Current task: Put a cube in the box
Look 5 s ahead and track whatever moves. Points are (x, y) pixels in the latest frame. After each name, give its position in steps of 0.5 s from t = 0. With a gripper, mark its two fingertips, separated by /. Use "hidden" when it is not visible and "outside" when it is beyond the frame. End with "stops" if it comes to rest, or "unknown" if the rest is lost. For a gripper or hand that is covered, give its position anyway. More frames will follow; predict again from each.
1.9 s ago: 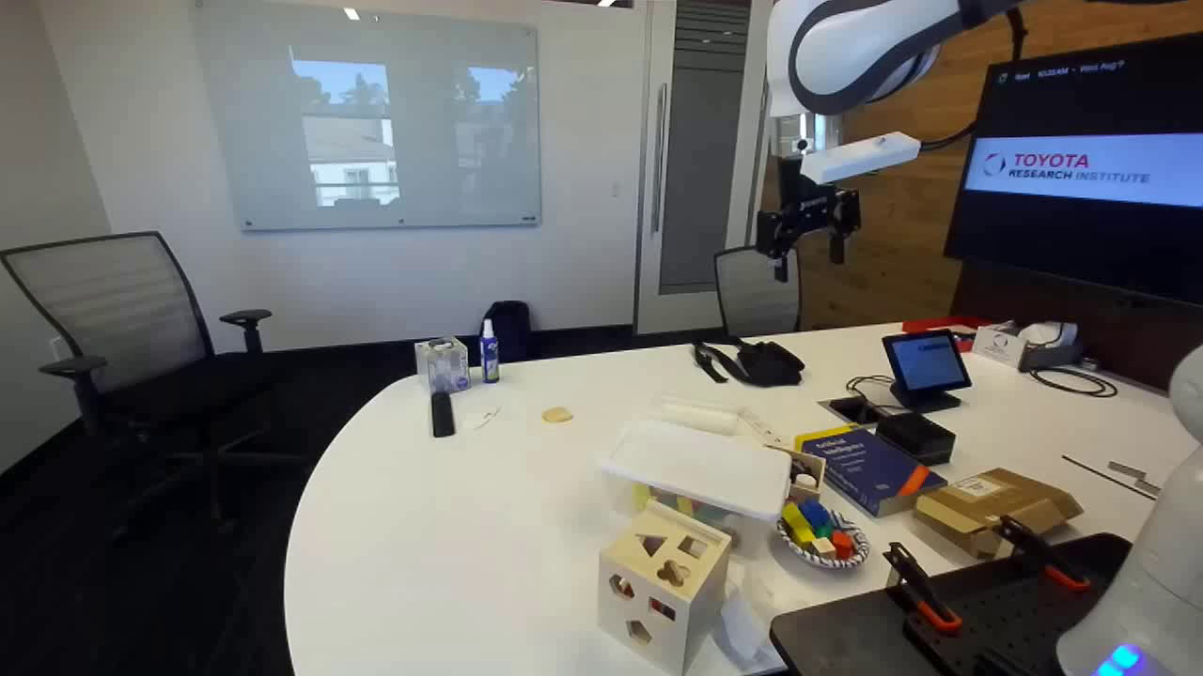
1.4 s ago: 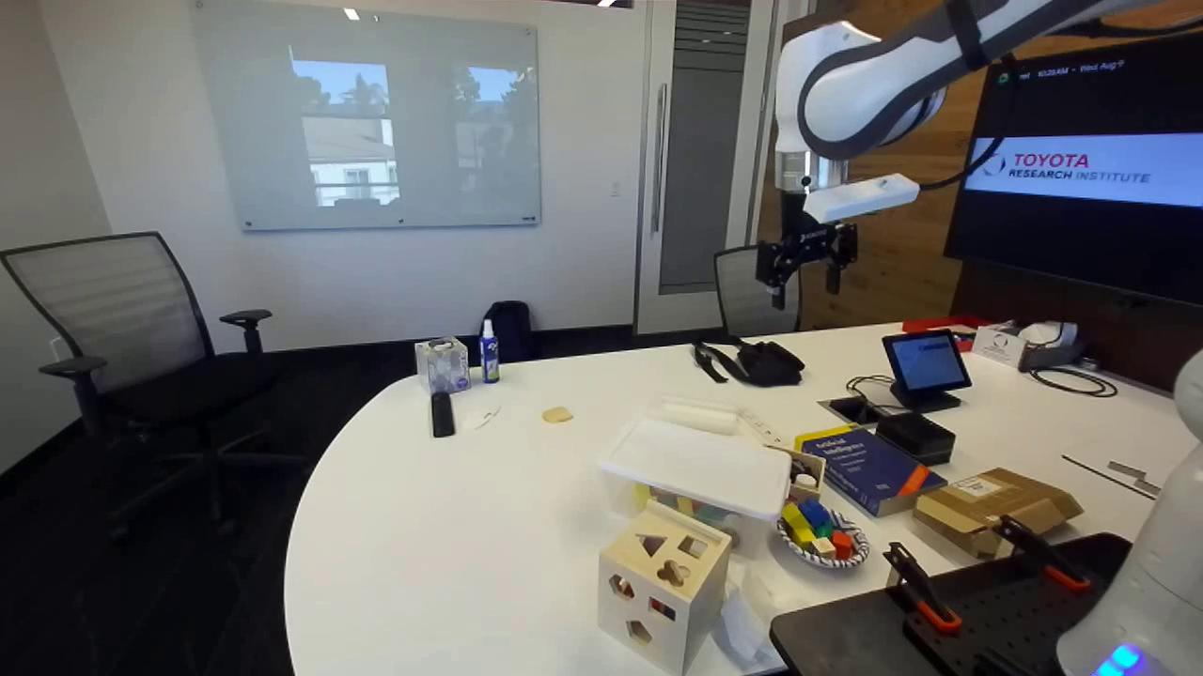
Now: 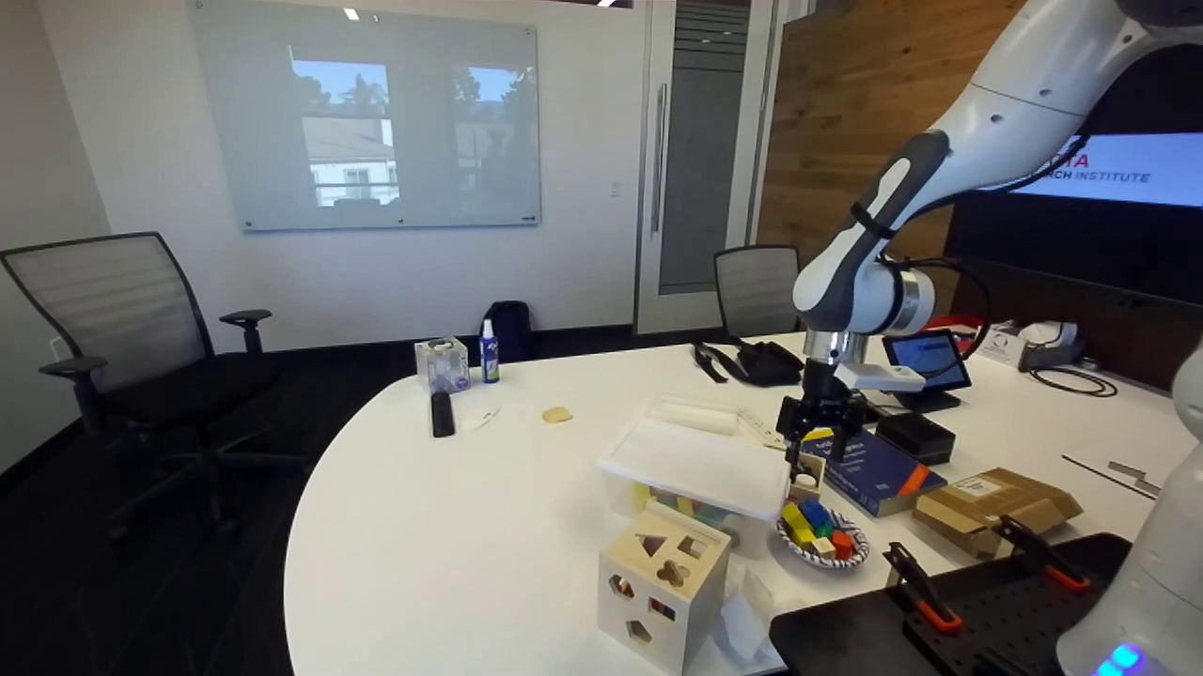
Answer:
gripper: (834, 459)/(793, 461) (837, 491)/(796, 492) (848, 513)/(806, 513) (839, 520)/(797, 521) (838, 524)/(798, 528) (844, 532)/(803, 535) (849, 539)/(806, 541) (850, 542)/(806, 546) (845, 542)/(810, 546) (834, 545)/(814, 547) (828, 543)/(809, 545)

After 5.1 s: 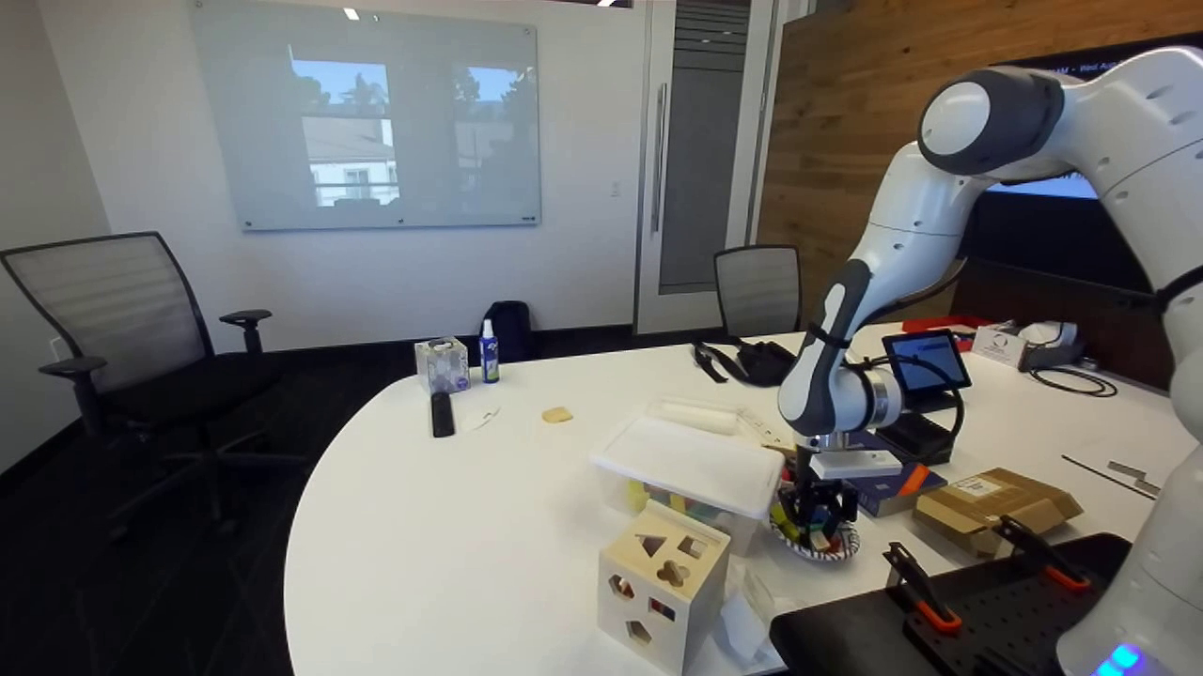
blue cube: (808, 515) (792, 504) (772, 481) (750, 459) (727, 477) (704, 495) (690, 510) (687, 523) (690, 536) stops
gripper: (825, 541)/(806, 543) (800, 510)/(781, 511) (795, 489)/(777, 489) (758, 455)/(745, 456) (716, 451)/(706, 452) (708, 487)/(697, 488) (696, 508)/(681, 513) (695, 516)/(677, 523) (702, 525)/(684, 532) (705, 532)/(687, 540) (709, 535)/(691, 544)

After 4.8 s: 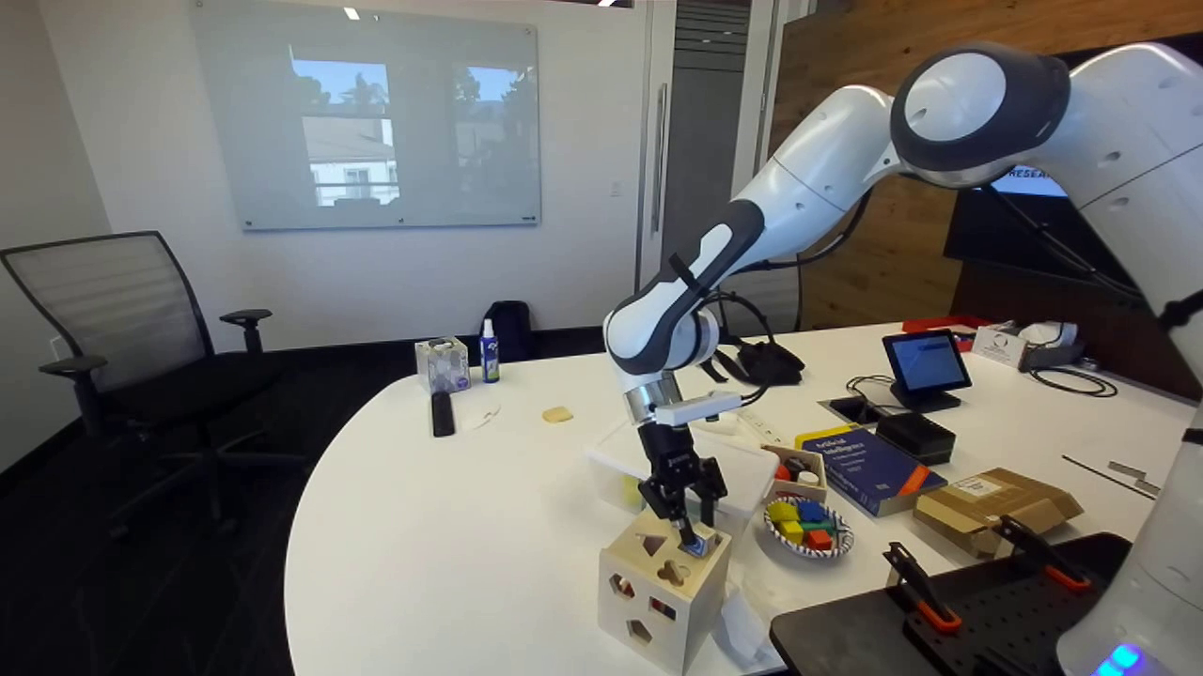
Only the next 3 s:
gripper: (708, 534)/(690, 543) (707, 533)/(689, 543) (701, 536)/(683, 546) (703, 534)/(678, 548) (705, 519)/(666, 540) (693, 473)/(655, 491) (706, 423)/(666, 440)

